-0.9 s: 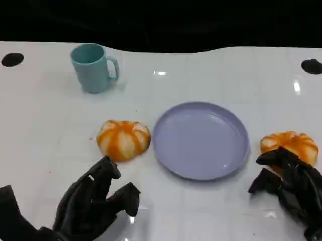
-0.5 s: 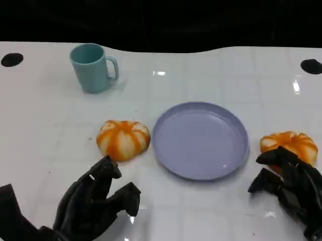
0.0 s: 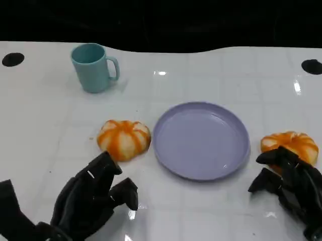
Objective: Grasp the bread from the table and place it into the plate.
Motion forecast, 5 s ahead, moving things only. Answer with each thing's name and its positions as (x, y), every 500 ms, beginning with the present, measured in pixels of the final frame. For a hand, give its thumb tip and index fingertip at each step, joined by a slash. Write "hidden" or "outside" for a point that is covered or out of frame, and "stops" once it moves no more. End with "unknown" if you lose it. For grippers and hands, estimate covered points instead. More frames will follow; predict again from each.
round orange-striped bread: (124, 140) (124, 140) (124, 140) (124, 140) (124, 140) (125, 140) (127, 129) (131, 115) (141, 104) (179, 107) (198, 112)
left robot hand: (135, 208)/(120, 172) (130, 190)/(128, 145) (126, 172)/(137, 117) (126, 163)/(140, 110) (129, 161)/(139, 117) (132, 159)/(138, 124) (134, 148)/(138, 115) (136, 135)/(137, 102) (144, 125)/(145, 92) (175, 128)/(185, 95) (190, 131)/(204, 99)

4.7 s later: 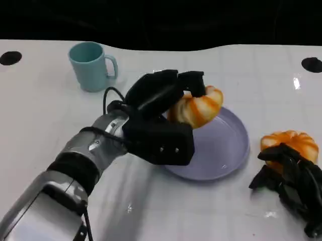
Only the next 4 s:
round orange-striped bread: (195, 108) (199, 115) (206, 124) (215, 139) (214, 153) stops
left robot hand: (187, 129)/(201, 95) (191, 132)/(207, 102) (194, 133)/(210, 103) (194, 132)/(211, 96) (201, 125)/(213, 86) (192, 112)/(198, 77) (174, 120)/(169, 83) (147, 166)/(133, 123) (137, 198)/(121, 157)
right robot hand: (251, 187)/(259, 157) (250, 188)/(258, 158) (249, 189)/(257, 158) (249, 189)/(257, 159) (249, 189)/(257, 159) (248, 189)/(257, 158) (248, 189)/(256, 158) (248, 192)/(256, 161) (248, 194)/(256, 163)

